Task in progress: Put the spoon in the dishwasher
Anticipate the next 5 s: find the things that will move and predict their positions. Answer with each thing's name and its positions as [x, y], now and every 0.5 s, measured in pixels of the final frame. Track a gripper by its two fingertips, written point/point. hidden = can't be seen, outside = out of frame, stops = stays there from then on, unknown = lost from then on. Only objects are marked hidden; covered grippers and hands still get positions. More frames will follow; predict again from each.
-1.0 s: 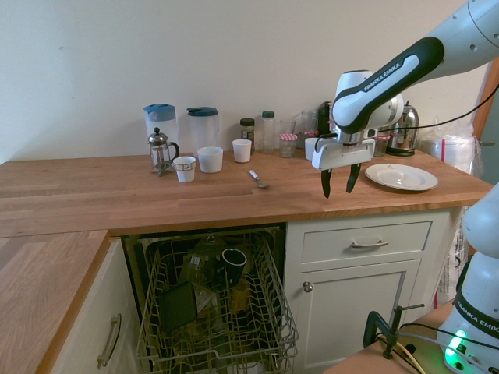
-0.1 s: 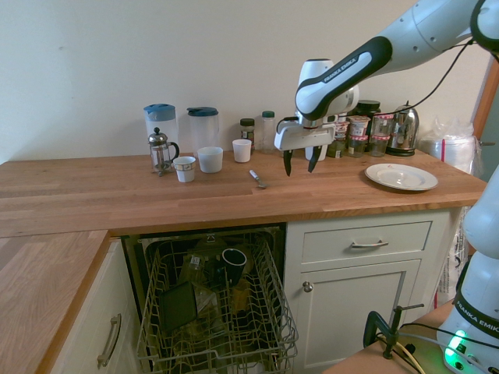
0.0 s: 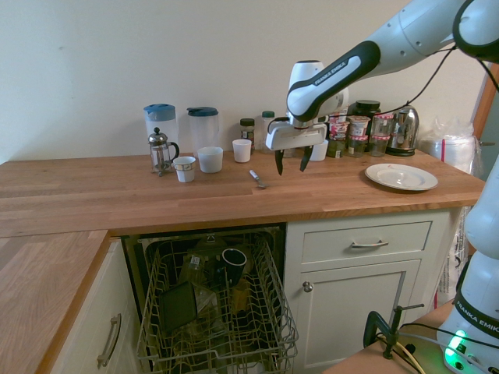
metal spoon with white handle: [258, 179] [258, 179] [258, 179] [258, 179] [258, 179] [258, 177] [259, 167] [258, 163] [259, 166] [251, 184] [249, 220]
white robot gripper with black fingers: [280, 175]/[302, 171] [259, 180]/[280, 175] [250, 186]/[271, 182] [251, 186]/[269, 183] [255, 185]/[265, 184] [259, 183]/[262, 183] [260, 173]/[263, 173] [259, 169]/[262, 169] [260, 173]/[263, 173] [252, 192]/[255, 192] [249, 228]/[253, 228]

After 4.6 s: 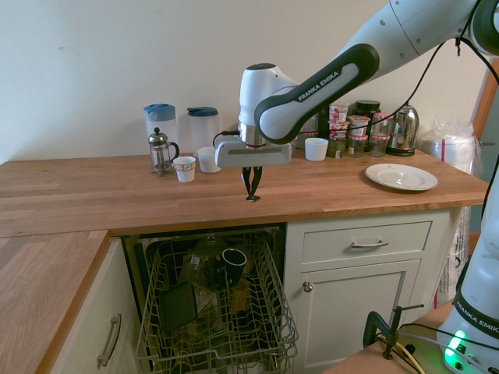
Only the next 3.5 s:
metal spoon with white handle: [249, 189] [249, 228] [249, 268] [249, 284] [248, 298] [247, 308] [244, 311] [240, 324]
white robot gripper with black fingers: [249, 196]/[253, 196] [249, 236]/[253, 235] [248, 275]/[253, 274] [248, 291]/[253, 290] [248, 305]/[252, 305] [247, 315]/[252, 314] [242, 312]/[251, 311] [235, 308]/[254, 305]

